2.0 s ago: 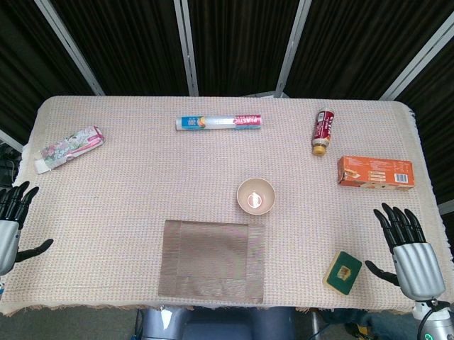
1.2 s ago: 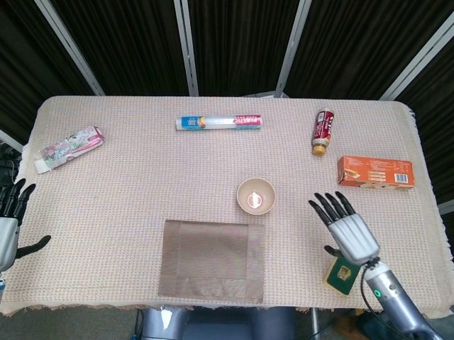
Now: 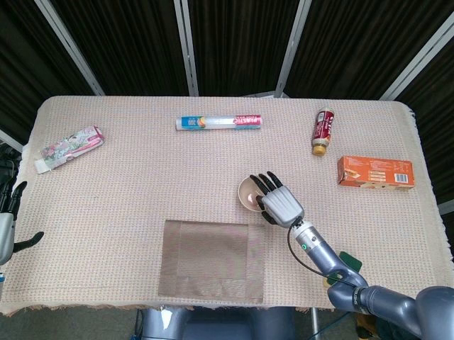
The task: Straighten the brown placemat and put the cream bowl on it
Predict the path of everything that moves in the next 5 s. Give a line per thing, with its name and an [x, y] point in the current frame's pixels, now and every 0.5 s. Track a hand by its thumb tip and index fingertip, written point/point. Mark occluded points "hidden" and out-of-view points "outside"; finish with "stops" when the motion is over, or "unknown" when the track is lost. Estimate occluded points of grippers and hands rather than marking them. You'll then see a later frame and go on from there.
cream bowl: [257, 194] [290, 188] [325, 206] [337, 204] [350, 201] [355, 200] stops
left robot hand: [43, 233]/[26, 182] [45, 234]/[29, 183] [49, 237]/[35, 186] [48, 237]/[33, 186] [48, 237]/[32, 186] [59, 240]/[49, 191] [102, 254]/[110, 219] [147, 280]/[156, 267] [155, 291]/[162, 282] [157, 292]/[165, 285] [160, 293]/[167, 286]
right robot hand: [262, 213]/[259, 200] [297, 209]/[294, 196] [331, 227]/[328, 215] [342, 225]/[340, 213] [353, 223]/[350, 202] [356, 228]/[353, 183] [356, 237]/[363, 187] [363, 245]/[375, 194] stops

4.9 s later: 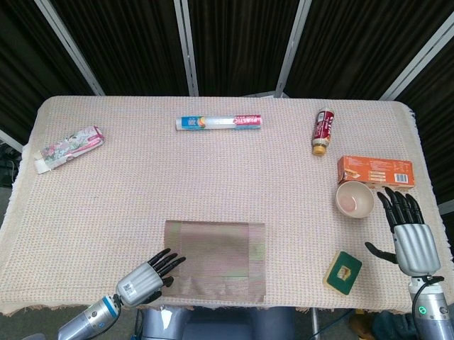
brown placemat: [214, 261] [214, 261] [214, 261] [214, 260] [215, 259] [213, 258] [208, 228] [195, 221] stops
left robot hand: [160, 293]/[167, 286] [158, 293]/[165, 285] [162, 292]/[168, 286] [165, 289]/[169, 286] [169, 284]/[171, 281] [179, 232]/[181, 228] [157, 176]/[157, 172] [126, 182]/[120, 147] [89, 201]/[76, 153] [67, 217]/[51, 166] [65, 220]/[50, 169]
right robot hand: [366, 244]/[378, 193] [365, 244]/[377, 193] [366, 244]/[378, 193] [366, 244]/[378, 193] [366, 244]/[378, 193] [367, 241]/[379, 190] [367, 240]/[379, 190] [365, 242]/[376, 192] [329, 259]/[314, 214] [286, 282]/[253, 252] [264, 285]/[230, 260]

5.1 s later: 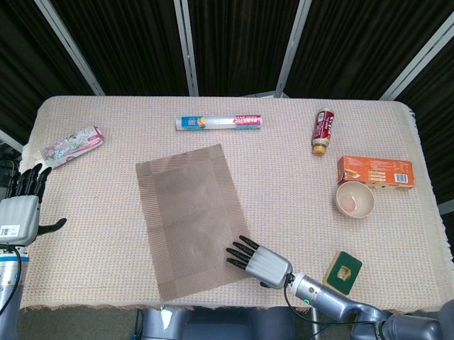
brown placemat: [196, 221] [196, 221] [195, 219] [193, 216] [193, 215] [195, 217] [196, 220] [218, 237] [246, 227] [248, 213] [248, 210]
left robot hand: [65, 220]/[50, 169] [66, 220]/[51, 169] [67, 220]/[52, 169] [67, 221]/[53, 169] [68, 222]/[54, 170] [69, 222]/[55, 170] [70, 223]/[57, 171] [72, 226]/[59, 173] [74, 227]/[63, 175] [69, 225]/[56, 173] [76, 227]/[67, 175]
right robot hand: [261, 284]/[227, 260] [255, 279]/[223, 255] [253, 275]/[223, 253] [251, 266]/[228, 247] [256, 263]/[236, 246] [253, 260]/[241, 248] [249, 261]/[241, 253] [278, 271]/[269, 264] [301, 231]/[296, 224] [290, 199]/[284, 191] [310, 202]/[293, 169]

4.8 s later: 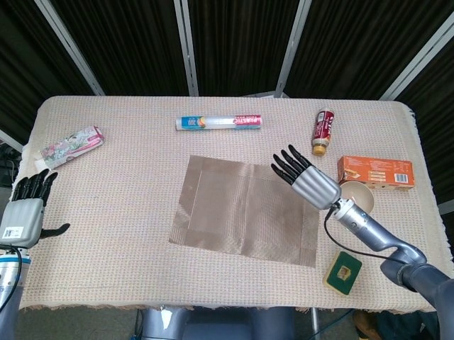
brown placemat: [248, 210] [248, 210] [248, 210] [248, 210] [250, 210] [252, 210] [252, 210] [252, 211] [253, 212] [248, 220] [235, 235]
left robot hand: [69, 225]/[57, 174] [86, 229]/[83, 178] [126, 233]/[138, 199] [157, 232]/[170, 211] [169, 232]/[181, 216] [175, 233]/[188, 220] [176, 235]/[188, 224] [178, 237]/[187, 229] [182, 239]/[186, 234] [181, 255]/[185, 251] [174, 282]/[177, 280]
right robot hand: [294, 190]/[272, 165] [333, 220]/[325, 174] [347, 247]/[353, 196] [348, 250]/[356, 198] [350, 250]/[357, 199] [351, 251]/[359, 200] [352, 251]/[360, 200] [352, 252]/[359, 201] [351, 253]/[358, 202] [349, 255]/[356, 204] [346, 258]/[352, 207]

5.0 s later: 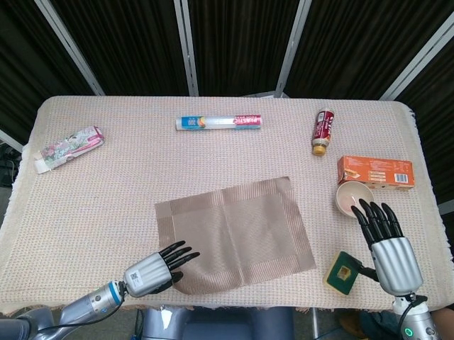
cream bowl: [355, 199] [355, 199] [355, 199] [355, 199] [355, 199] [355, 199] [347, 197] [329, 198] [280, 207] [232, 217] [210, 224]
brown placemat: [233, 236] [224, 237] [219, 237] stops
left robot hand: [172, 283]/[175, 280] [155, 272]/[159, 269] [140, 277]/[162, 247] [111, 249]/[118, 203] [79, 217]/[64, 166] [71, 211]/[53, 159] stops
right robot hand: [346, 258]/[352, 207] [345, 259]/[350, 207] [345, 259]/[349, 208] [353, 246]/[355, 197] [355, 229]/[355, 195] [346, 219]/[346, 201] [342, 216]/[343, 209] [336, 212]/[333, 205] [295, 221]/[291, 216] [247, 228]/[241, 223] [223, 233]/[218, 228]

